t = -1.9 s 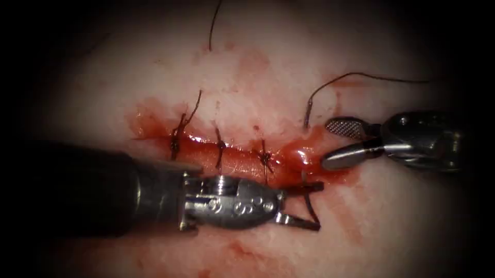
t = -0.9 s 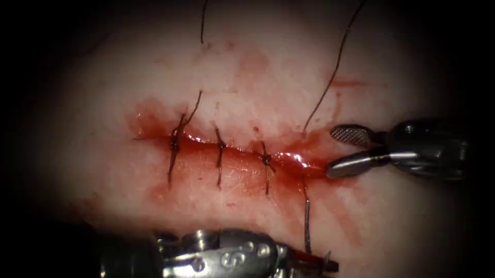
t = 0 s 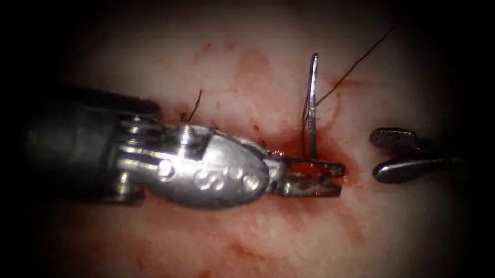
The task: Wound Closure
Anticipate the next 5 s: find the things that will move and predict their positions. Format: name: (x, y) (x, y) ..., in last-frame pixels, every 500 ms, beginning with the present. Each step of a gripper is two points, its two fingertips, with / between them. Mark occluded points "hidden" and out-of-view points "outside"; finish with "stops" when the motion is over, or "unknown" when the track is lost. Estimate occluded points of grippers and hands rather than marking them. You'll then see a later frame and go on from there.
curved suture needle: (312, 117) (317, 147) (328, 145) (340, 143) (351, 143) (356, 148) (353, 149) (348, 149) (341, 138) (329, 112) (319, 121)
black suture thread: (325, 98) (322, 104) (328, 102) (335, 100) (341, 99) (344, 99) (344, 101) (342, 110) (336, 107) (329, 97) (325, 101)
left gripper: (344, 170)/(340, 191) (343, 197)/(340, 213) (328, 198)/(324, 214) (312, 199)/(309, 215) (301, 193)/(298, 208) (305, 168)/(302, 177) (304, 158)/(300, 166) (298, 159)/(293, 165) (291, 160)/(287, 165) (291, 160)/(285, 165) (283, 158)/(278, 165)
right gripper: (370, 137)/(374, 174) (323, 134)/(329, 158) (329, 125)/(334, 143) (336, 115)/(339, 129) (344, 109)/(346, 119) (352, 110)/(354, 121) (351, 108)/(353, 121) (349, 106)/(350, 120) (345, 93)/(344, 107) (338, 67)/(334, 79) (329, 70)/(325, 81)

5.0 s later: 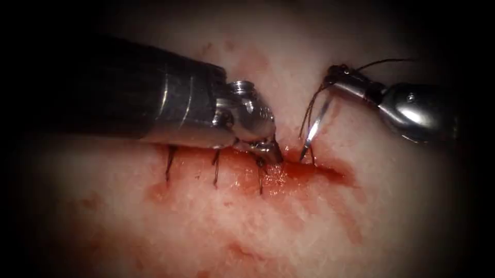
curved suture needle: (319, 121) (308, 139) (305, 144) (304, 145) (307, 152) (306, 153) (306, 154) (307, 156) (307, 157) (307, 159) (308, 165)
black suture thread: (325, 101) (322, 99) (325, 96) (326, 97) (326, 97) (325, 95) (323, 95) (322, 92) (320, 89) (317, 87) (314, 88)
left gripper: (283, 158)/(278, 165) (282, 160)/(277, 167) (281, 162)/(276, 168) (282, 160)/(277, 166) (290, 151)/(287, 157) (298, 242)/(293, 253) (299, 261)/(295, 270) (298, 249)/(294, 259) (298, 241)/(295, 251) (298, 238)/(294, 248) (298, 234)/(294, 244)
right gripper: (329, 70)/(325, 81) (313, 90)/(308, 105) (307, 95)/(302, 110) (303, 96)/(299, 111) (302, 107)/(300, 123) (299, 109)/(298, 125) (299, 112)/(298, 127) (299, 111)/(298, 125) (297, 107)/(297, 122) (296, 111)/(296, 125) (295, 118)/(296, 132)

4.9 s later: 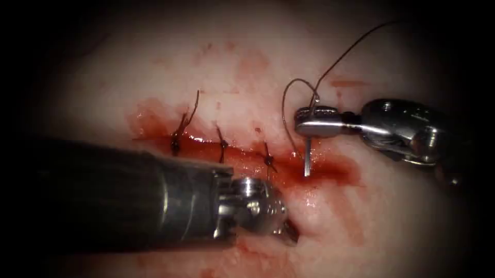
curved suture needle: (308, 161) (309, 179) (310, 197) (311, 201) (310, 191) (309, 184) (312, 199) (312, 209) (314, 207) (316, 205) (318, 203)
black suture thread: (314, 87) (312, 93) (310, 99) (309, 100) (306, 97) (302, 95) (302, 100) (308, 100) stops
left gripper: (299, 234)/(295, 245) (296, 232)/(292, 242) (294, 230)/(290, 240) (293, 226)/(289, 235) (292, 222)/(288, 231) (292, 223)/(288, 232) (292, 226)/(288, 236) (295, 215)/(292, 225) (310, 213)/(307, 236) (325, 210)/(321, 247) (340, 208)/(335, 258)
right gripper: (295, 114)/(296, 128) (294, 135)/(295, 148) (294, 155)/(294, 169) (296, 161)/(295, 185) (297, 143)/(294, 174) (295, 112)/(293, 124) (287, 134)/(285, 145) (307, 147)/(304, 161) (319, 136)/(314, 159) (330, 126)/(325, 158) (342, 115)/(335, 157)

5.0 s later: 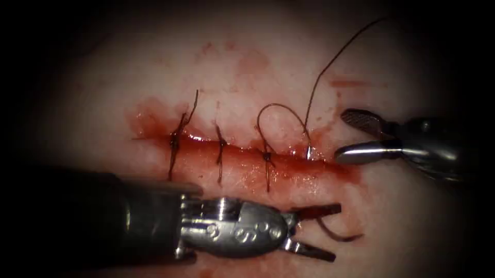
curved suture needle: (318, 203) (314, 219) (309, 239) (318, 259) hidden hidden (277, 124) (273, 62) (271, 35) (255, 38) (227, 50)
black suture thread: (308, 102) (309, 107) (310, 116) (311, 135) (313, 147) (311, 137) (310, 127) (311, 119) (312, 117) (307, 121) (296, 134)
left gripper: (340, 208)/(335, 258) (347, 233)/(343, 264) (351, 259)/(348, 276) (345, 269)/(340, 277) (338, 266)/(333, 268) (325, 206)/(324, 217) (314, 146)/(316, 164) (310, 82)/(312, 102) (310, 54)/(312, 76) (290, 57)/(291, 79) (254, 73)/(255, 95)
right gripper: (342, 115)/(335, 157) (350, 114)/(343, 155) (357, 114)/(350, 154) (351, 118)/(343, 159) (349, 120)/(341, 160) (348, 121)/(341, 160) (344, 127)/(337, 166) (326, 158)/(321, 195) (308, 178)/(304, 214) (300, 199)/(297, 219) (277, 235)/(275, 246)

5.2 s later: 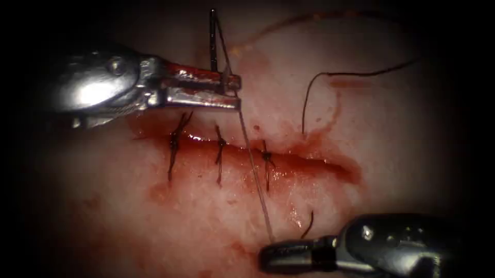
curved suture needle: (216, 56) (189, 13) (189, 14) (187, 12) (183, 11) (169, 8) (172, 11) (172, 11) (169, 10) (130, 24) (123, 36)
black suture thread: (290, 141) (286, 131) (292, 132) (293, 136) (275, 141) (276, 135) (294, 130) (284, 146) (275, 166) (211, 172) (205, 167)
left gripper: (240, 82)/(240, 103) (196, 42)/(196, 63) (197, 42)/(196, 64) (194, 40)/(194, 62) (190, 39)/(190, 59) (173, 28)/(173, 48) (177, 32)/(177, 52) (177, 32)/(176, 52) (173, 32)/(172, 52) (125, 43)/(122, 63) (116, 59)/(111, 78)
right gripper: (261, 252)/(260, 263) (328, 192)/(319, 246) (301, 203)/(294, 234) (294, 241)/(292, 250) (291, 232)/(288, 246) (320, 201)/(313, 245) (308, 225)/(307, 234) (282, 271)/(281, 277) outside (300, 235)/(301, 274) (311, 219)/(309, 257)

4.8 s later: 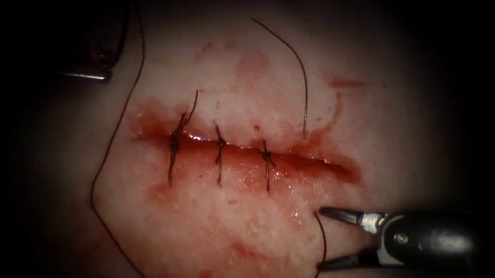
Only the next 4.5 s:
curved suture needle: (122, 35) (125, 37) (136, 46) (138, 51) (133, 48) (133, 49) (144, 57) (147, 60) (149, 62) (138, 74)
black suture thread: (208, 170) (201, 163) (210, 176) (250, 166) (272, 161) (234, 187) (234, 189) (236, 187) (239, 180) (232, 182)
left gripper: (114, 59)/(109, 77) (118, 59)/(114, 78) (130, 70)/(126, 89) (132, 73)/(128, 93) (128, 71)/(123, 90) (127, 71)/(123, 91) (138, 80)/(134, 101) (141, 84)/(138, 104) (143, 87)/(140, 107) (134, 101)/(130, 120)
right gripper: (319, 211)/(316, 267) (299, 231)/(298, 241) (300, 254)/(301, 274) (335, 214)/(336, 258) (390, 177)/(388, 233) (383, 144)/(374, 188) (343, 79)/(324, 107) (318, 73)/(303, 97) (326, 59)/(319, 72) (332, 43)/(316, 68)

